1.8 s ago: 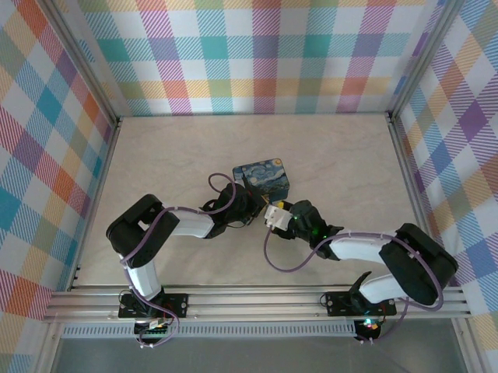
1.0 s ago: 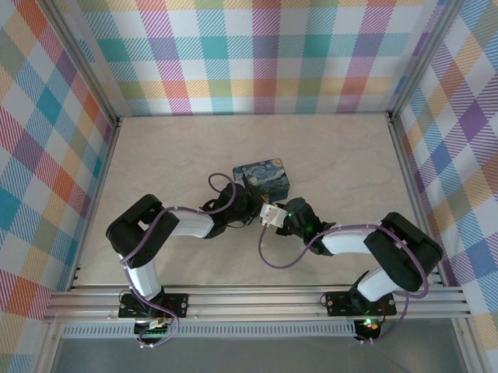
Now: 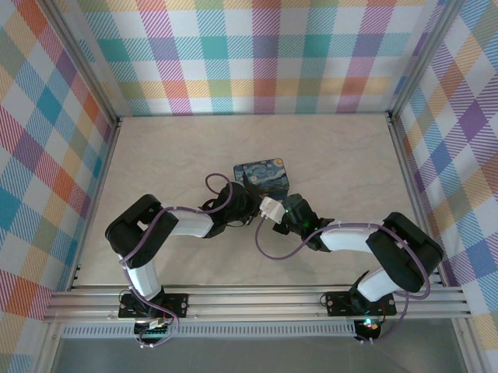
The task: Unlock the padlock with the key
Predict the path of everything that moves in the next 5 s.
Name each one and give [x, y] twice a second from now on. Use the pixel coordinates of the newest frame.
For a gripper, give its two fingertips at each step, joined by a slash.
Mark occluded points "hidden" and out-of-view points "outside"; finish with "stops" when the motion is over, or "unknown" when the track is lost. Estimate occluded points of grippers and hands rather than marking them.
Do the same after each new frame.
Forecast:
small silver key: hidden hidden [269, 211] [268, 212] [265, 213] [258, 214] [254, 214] stops
robot's left gripper: [265, 203]/[265, 203] [264, 203]/[264, 203] [258, 210]/[263, 204] [244, 210]/[254, 198] [224, 207]/[236, 194] [218, 205]/[231, 192] [218, 197]/[234, 185] [221, 192]/[237, 180] [229, 196]/[245, 186] stops
robot's right gripper: [272, 210]/[272, 209] [269, 211]/[269, 211] [267, 212]/[267, 212] [268, 213]/[268, 213] [265, 218]/[266, 218] [266, 218]/[273, 218] [274, 206]/[287, 205] [274, 208]/[290, 207] [261, 208]/[275, 207] [255, 203]/[267, 202] [253, 204]/[261, 203]

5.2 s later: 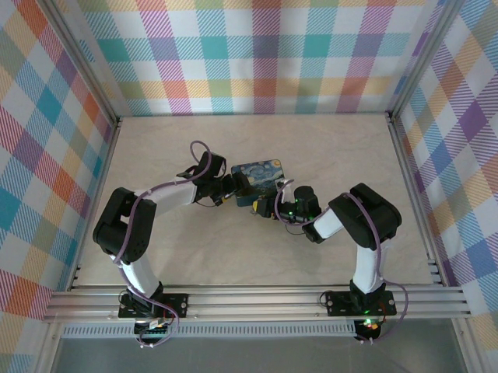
small blue padlock: [258, 207] [256, 207] [257, 207] [258, 206] [261, 207] [264, 205] [271, 206] [279, 208] [286, 210] [293, 227] [292, 234]
small silver key: [253, 213] [251, 213] [253, 213] [254, 213] [258, 214] [262, 211] [268, 212] [276, 215] [284, 217] [289, 235] [289, 241]
robot's left gripper: [230, 196]/[246, 186] [230, 196]/[246, 186] [230, 197]/[246, 187] [230, 197]/[246, 187] [230, 198]/[245, 188] [231, 202]/[247, 192] [230, 203]/[247, 193] [225, 202]/[244, 191] [213, 184]/[235, 174] [196, 188]/[220, 180] [193, 191]/[218, 183]
robot's right gripper: [254, 204]/[261, 203] [257, 204]/[260, 204] [258, 202]/[260, 202] [259, 201]/[259, 201] [265, 201]/[265, 201] [268, 200]/[268, 200] [274, 196]/[274, 196] [280, 192]/[280, 192] [290, 203]/[290, 203] [295, 221]/[295, 221] [291, 227]/[293, 227]

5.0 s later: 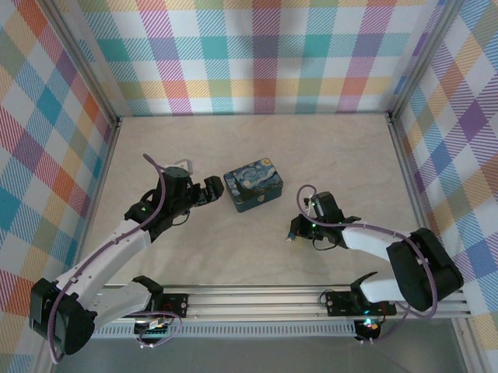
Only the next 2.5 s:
robot's left gripper: [193, 191]/[218, 183] [180, 188]/[207, 180] [149, 175]/[179, 168] [144, 189]/[172, 182] [153, 186]/[181, 182] [158, 188]/[184, 186]
robot's right gripper: [291, 227]/[293, 228] [293, 214]/[303, 216] [321, 182]/[344, 188] [333, 184]/[358, 188] [331, 183]/[355, 184] [330, 179]/[355, 180]

